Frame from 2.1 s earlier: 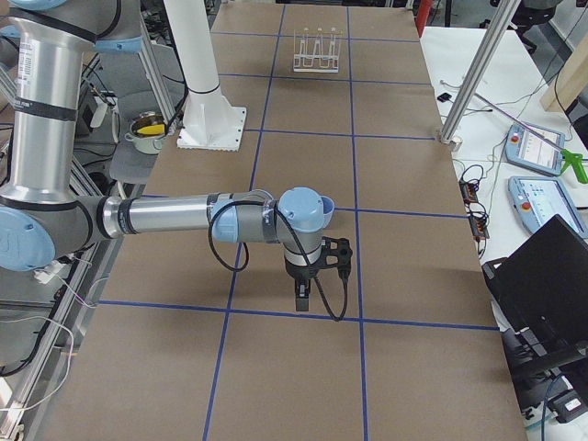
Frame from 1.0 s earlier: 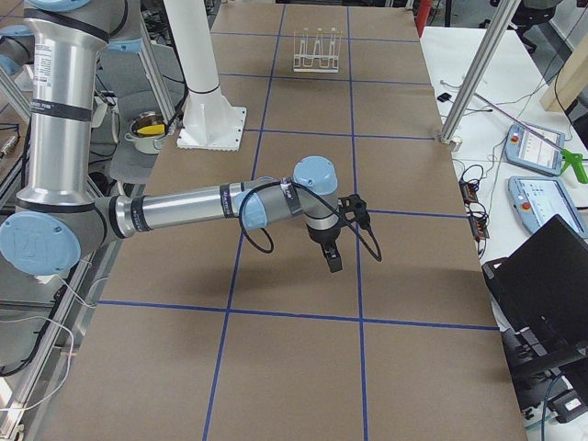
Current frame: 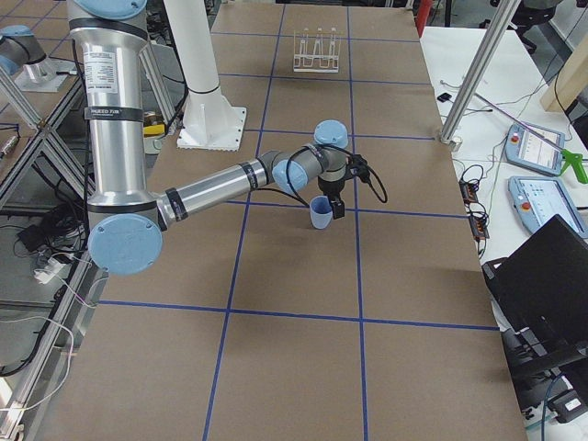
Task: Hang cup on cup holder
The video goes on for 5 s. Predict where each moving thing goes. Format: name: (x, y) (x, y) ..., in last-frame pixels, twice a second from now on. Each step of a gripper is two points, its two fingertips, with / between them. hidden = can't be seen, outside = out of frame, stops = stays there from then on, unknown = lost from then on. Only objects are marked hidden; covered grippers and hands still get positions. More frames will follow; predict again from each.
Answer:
light blue cup: (321, 212) (319, 211) (318, 211) (327, 188) (339, 158) (352, 129) (330, 103) (308, 78) (289, 56) (284, 47) (279, 42)
robot's left gripper: outside outside outside outside outside outside/(352, 1) (353, 22)/(347, 18) (326, 34)/(325, 19) (302, 41)/(304, 23) (287, 41)/(292, 21) (283, 42)/(288, 23)
robot's right gripper: (327, 196)/(336, 217) (322, 207)/(330, 225) (322, 214)/(324, 218) (328, 205)/(328, 206) (344, 178)/(344, 179) (347, 141)/(347, 142) (332, 111)/(332, 112) (311, 89)/(311, 90) (291, 69)/(292, 70) (286, 60)/(287, 61) (282, 55)/(283, 56)

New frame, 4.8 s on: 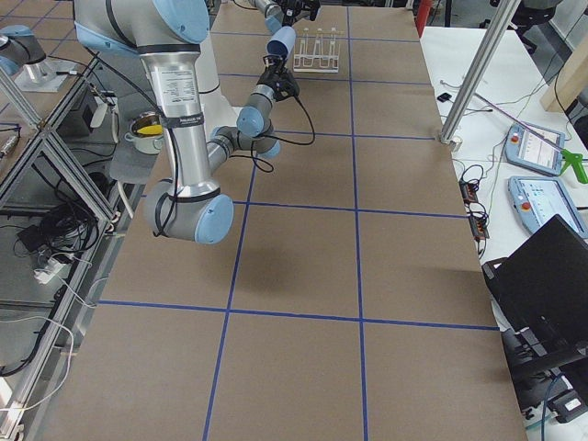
light blue cup: (281, 42) (277, 41) (277, 41) (281, 38) (290, 33) (299, 28) (314, 24) (330, 19) (342, 16) (349, 16) (344, 20)
robot's left gripper: (284, 42)/(289, 22) (283, 42)/(288, 23) (283, 41)/(286, 24) (282, 39)/(285, 24) (285, 36)/(287, 22) (302, 27)/(304, 12) (318, 24)/(319, 12) (335, 14)/(335, 7) (349, 6)/(348, 2) (355, 4)/(352, 6) (347, 7)/(343, 14)
robot's right gripper: (285, 57)/(285, 58) (280, 56)/(281, 57) (280, 55)/(281, 56) (280, 52)/(281, 55) (272, 50)/(283, 71) (281, 82)/(291, 106) (310, 137)/(315, 163) (331, 185)/(330, 213) (330, 232)/(331, 260) (324, 254)/(327, 282) (313, 263)/(317, 293)

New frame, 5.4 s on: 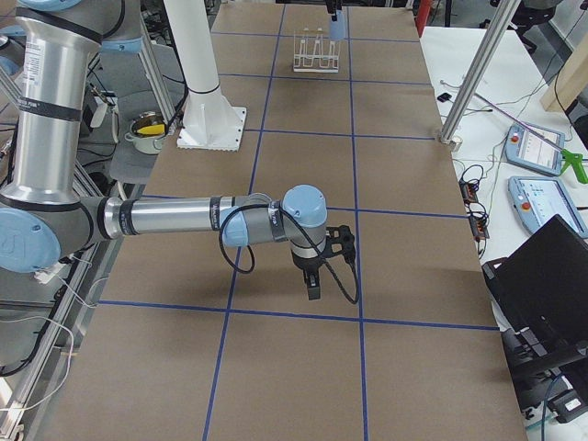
light blue cup: (337, 26) (335, 32) (334, 37) (333, 43) (333, 48) (332, 52) stops
robot's left gripper: (342, 15)/(337, 22) (339, 21)/(334, 27) (338, 26)/(333, 33) (339, 34)/(335, 41) (338, 40)/(334, 47) (338, 43)/(333, 50) (342, 38)/(335, 48) (353, 14)/(345, 24) outside outside outside

